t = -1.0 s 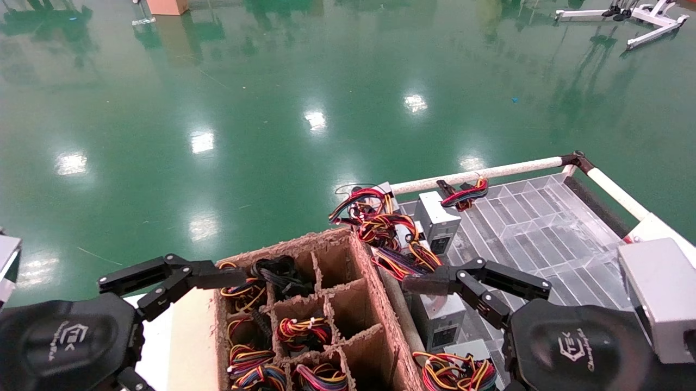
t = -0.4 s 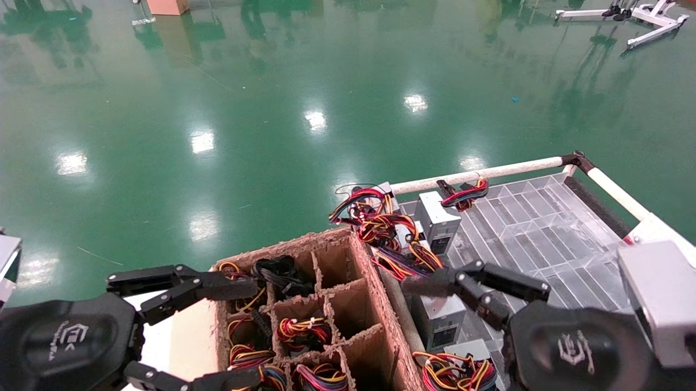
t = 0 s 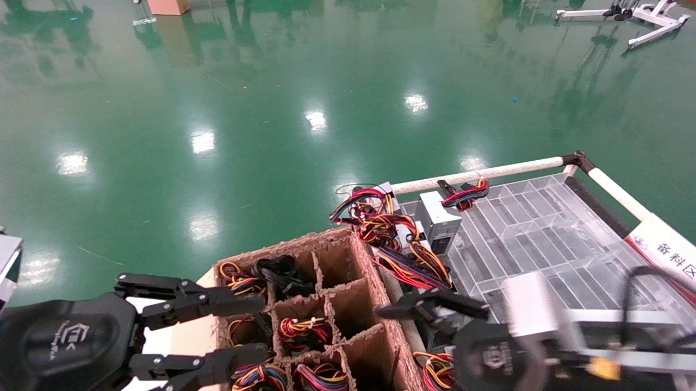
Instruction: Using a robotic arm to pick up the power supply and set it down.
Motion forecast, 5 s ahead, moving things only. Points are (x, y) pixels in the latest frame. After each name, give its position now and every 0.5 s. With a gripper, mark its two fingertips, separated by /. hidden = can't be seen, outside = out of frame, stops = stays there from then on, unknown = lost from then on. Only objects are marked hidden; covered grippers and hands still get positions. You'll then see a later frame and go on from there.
grey power supply with coloured cables: (322, 383) (322, 383) (322, 383) (322, 383) (316, 376) (311, 369) (307, 315) (374, 163) (474, 191) (494, 215) (482, 221)
robot's left gripper: (261, 353)/(260, 296) (265, 331)/(265, 314) (265, 325)/(265, 319) (265, 328)/(265, 317) (263, 345)/(262, 303) (252, 374)/(252, 283) (243, 390)/(245, 274) stops
robot's right gripper: outside/(379, 328) outside/(347, 351) outside/(328, 362) outside/(327, 376) outside/(330, 385) (327, 355)/(327, 351) (331, 242)/(332, 238) (406, 111)/(407, 108) (490, 123)/(491, 120) (511, 155)/(512, 153) (486, 171)/(486, 169)

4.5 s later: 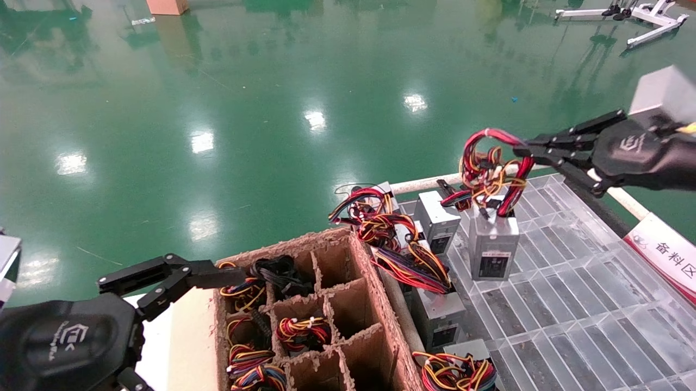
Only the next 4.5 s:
grey power supply with coloured cables: (494, 215) (482, 221) (469, 227) (462, 232) (458, 236) (452, 241) stops
robot's right gripper: (511, 155)/(512, 153) (486, 171)/(486, 169) (473, 182)/(474, 180) (487, 184)/(488, 182) (479, 195)/(480, 193) (476, 199)/(479, 194) (478, 194)/(488, 177) (463, 202)/(481, 170) (441, 222)/(460, 181) (425, 259)/(440, 207)

